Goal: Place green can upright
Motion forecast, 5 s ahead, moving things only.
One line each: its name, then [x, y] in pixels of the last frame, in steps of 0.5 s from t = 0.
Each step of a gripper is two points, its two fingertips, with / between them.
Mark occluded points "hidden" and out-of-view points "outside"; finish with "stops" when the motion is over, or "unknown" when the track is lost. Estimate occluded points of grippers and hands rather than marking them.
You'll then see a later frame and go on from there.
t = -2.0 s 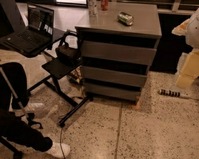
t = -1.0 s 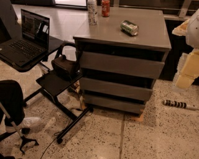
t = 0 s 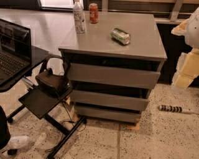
green can: [121, 36] [114, 43] [108, 49] [104, 56] [105, 66] [106, 77] [106, 81] stops
robot gripper with yellow fingers: [177, 89]/[173, 32] [177, 89]/[173, 32] [177, 89]/[173, 32] [177, 89]/[173, 32] [177, 89]/[173, 32] [177, 89]/[173, 32] [172, 88]/[169, 32] [157, 87]/[160, 33] [130, 84]/[144, 37] [110, 83]/[132, 41] [99, 78]/[123, 40]

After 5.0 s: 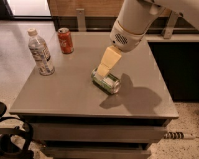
robot gripper with yellow fingers: [99, 78]/[123, 40] [96, 79]/[121, 43] [90, 83]/[118, 51] [90, 85]/[118, 55] [90, 87]/[119, 58] [90, 89]/[118, 61] [90, 89]/[118, 61] [91, 91]/[117, 66] [94, 90]/[115, 70] [96, 87]/[112, 73] [97, 87]/[110, 74]

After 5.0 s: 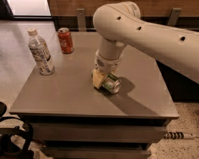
green can: [106, 80] [109, 74] [118, 62] [123, 58] [125, 57] [125, 56] [121, 58] [118, 60] [113, 60] [109, 60] [107, 62]
robot gripper with yellow fingers: [97, 87]/[110, 74] [99, 80]/[111, 68] [106, 67]/[116, 57] [111, 62]/[120, 52] [114, 59]/[123, 49] [114, 58]/[123, 47] [111, 61]/[120, 49] [107, 62]/[117, 51] [103, 63]/[113, 52] [99, 64]/[109, 52] [96, 65]/[106, 53]

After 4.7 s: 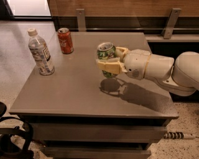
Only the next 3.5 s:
green can: [108, 60] [106, 63] [104, 66] [104, 70] [105, 71] stops
robot gripper with yellow fingers: [97, 64]/[107, 52] [96, 66]/[106, 54] [94, 68]/[104, 57] [94, 71]/[104, 61] [95, 73]/[105, 63] stops

